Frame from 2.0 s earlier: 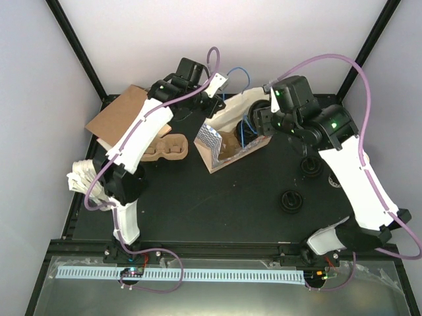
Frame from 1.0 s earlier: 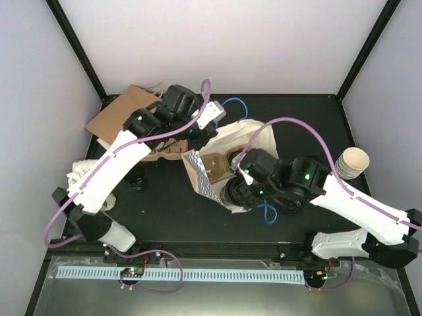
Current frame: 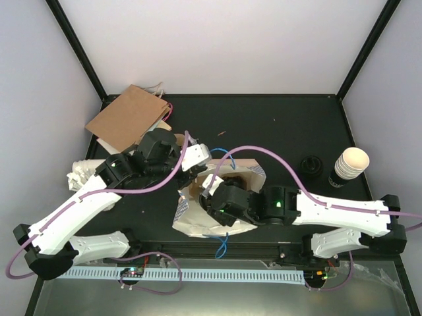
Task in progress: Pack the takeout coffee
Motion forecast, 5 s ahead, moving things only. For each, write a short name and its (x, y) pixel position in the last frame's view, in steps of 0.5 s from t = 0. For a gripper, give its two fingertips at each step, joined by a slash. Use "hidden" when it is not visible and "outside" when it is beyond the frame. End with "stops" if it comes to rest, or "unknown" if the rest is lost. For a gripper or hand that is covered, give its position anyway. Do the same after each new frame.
checkered paper bag with blue handles: (219, 197) (220, 199) (220, 200) (220, 201) (220, 201) (219, 201) (219, 201) (219, 201) (220, 201) (221, 195) (221, 186)
robot's left gripper: (206, 168)/(206, 168) (208, 171)/(208, 171) (209, 173)/(209, 173) (208, 174)/(208, 174) (208, 174)/(208, 174) (208, 174)/(208, 174) (209, 174)/(209, 174) (210, 174)/(210, 174) (213, 172)/(213, 172) (215, 169)/(215, 169) (211, 146)/(219, 153)
robot's right gripper: (209, 208)/(222, 190) (205, 211)/(214, 192) (204, 205)/(213, 188) (205, 202)/(213, 186) (207, 200)/(215, 183) (208, 199)/(215, 182) (208, 198)/(213, 182) (209, 196)/(214, 179) (208, 197)/(212, 180) (209, 204)/(212, 186) (209, 198)/(214, 181)

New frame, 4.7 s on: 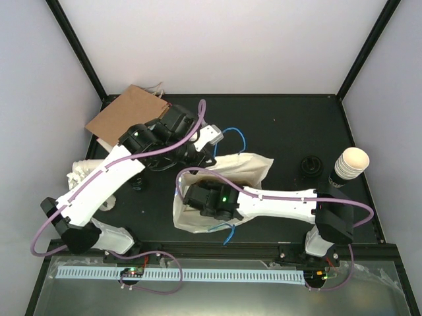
checkered paper bag with blue handles: (221, 192) (221, 180) (221, 174) (221, 172) (220, 172) (220, 173) stops
robot's left gripper: (214, 162)/(215, 163) (203, 129)/(216, 140) (160, 117)/(181, 128) (160, 138)/(180, 147) (159, 144)/(179, 153) (159, 145)/(179, 154) (160, 146)/(179, 155) (160, 147)/(180, 156) (159, 147)/(179, 156) (159, 147)/(179, 156) (162, 151)/(181, 160)
robot's right gripper: (208, 204)/(212, 186) (209, 196)/(214, 178) (207, 191)/(212, 174) (205, 186)/(211, 171) (203, 185)/(210, 170) (203, 187)/(211, 171) (203, 184)/(211, 170) (204, 186)/(212, 171) (203, 189)/(215, 169) (204, 190)/(216, 168) (201, 171)/(219, 148)

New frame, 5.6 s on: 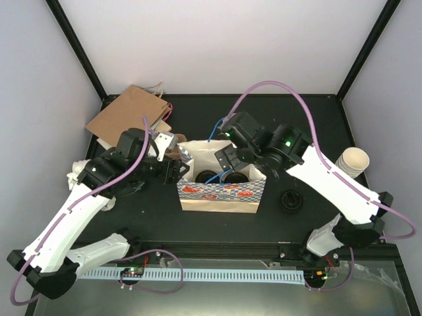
checkered paper bag with blue handles: (222, 176) (222, 176) (222, 172) (227, 158) (232, 146) stops
black lidded coffee cup: (207, 180) (208, 181) (208, 180) (215, 166) (221, 152) stops
black lidded coffee cup: (236, 182) (237, 181) (237, 180) (243, 167) (247, 154) stops
robot's left gripper: (172, 161)/(189, 168) (179, 163)/(193, 169) (186, 165)/(186, 165) (200, 144)/(200, 144) (195, 130)/(201, 132) (156, 131)/(179, 134) (100, 157)/(121, 151) (84, 176)/(99, 166) (83, 179)/(93, 170) (82, 175)/(91, 166) (87, 171)/(87, 171)
robot's right gripper: (221, 158)/(248, 142) (243, 161)/(268, 156) (259, 157)/(259, 157) (275, 138)/(276, 138) (267, 129)/(278, 128) (270, 125)/(293, 123) (272, 158)/(293, 155) (270, 162)/(290, 159) stops

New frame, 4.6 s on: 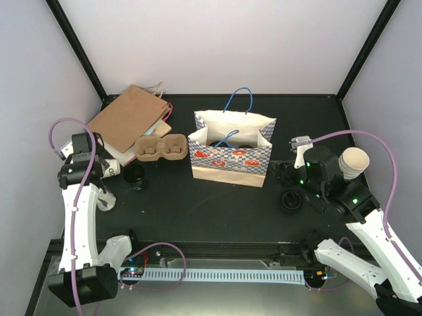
white paper-wrapped straw: hidden hidden hidden hidden hidden hidden hidden hidden hidden (91, 162) (113, 145)
robot's left gripper: (82, 174)/(91, 166) (87, 171)/(87, 171) (81, 158)/(81, 158) (82, 155)/(82, 155) (84, 166)/(87, 164) (81, 168)/(90, 160) (87, 169)/(98, 161) (90, 166)/(90, 166) (81, 158)/(81, 158) (65, 145)/(65, 145) (80, 109)/(80, 109)
robot's right gripper: (270, 163)/(290, 160) (269, 163)/(290, 160) (268, 163)/(289, 160) (267, 163)/(288, 160) (264, 165)/(284, 162) (263, 165)/(283, 161) (263, 165)/(283, 161) (263, 165)/(283, 161) (263, 165)/(283, 161) (262, 165)/(281, 162) (264, 162)/(284, 159)

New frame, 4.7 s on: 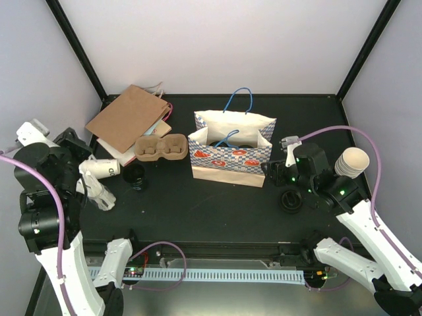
white paper-wrapped straw: (91, 162) (132, 130) (172, 97) (199, 108) (225, 119) (232, 127) (233, 132) hidden hidden hidden hidden
robot's left gripper: (71, 129)/(71, 129) (93, 93)/(93, 93) (153, 75)/(153, 75) (195, 79)/(195, 79) (219, 96)/(219, 96) (228, 101)/(229, 101) (223, 104)/(236, 104) (185, 99)/(207, 105) (151, 137)/(179, 149) (145, 148)/(173, 157) (129, 147)/(156, 148)
robot's right gripper: (262, 165)/(281, 161) (267, 159)/(288, 157) (284, 155)/(306, 156) (289, 155)/(312, 157) (289, 155)/(312, 157) (289, 155)/(311, 157) (287, 154)/(311, 156) (279, 155)/(308, 152) (276, 160)/(304, 155) (272, 155)/(301, 148) (281, 144)/(309, 141)

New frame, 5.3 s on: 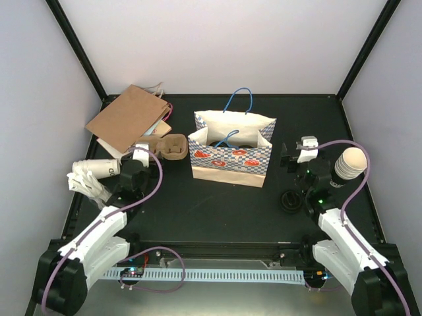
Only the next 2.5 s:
robot's left gripper: (133, 152)/(159, 153) (127, 148)/(152, 147) (125, 146)/(150, 145) (124, 142)/(149, 142) (130, 144)/(154, 146) (131, 143)/(155, 144)

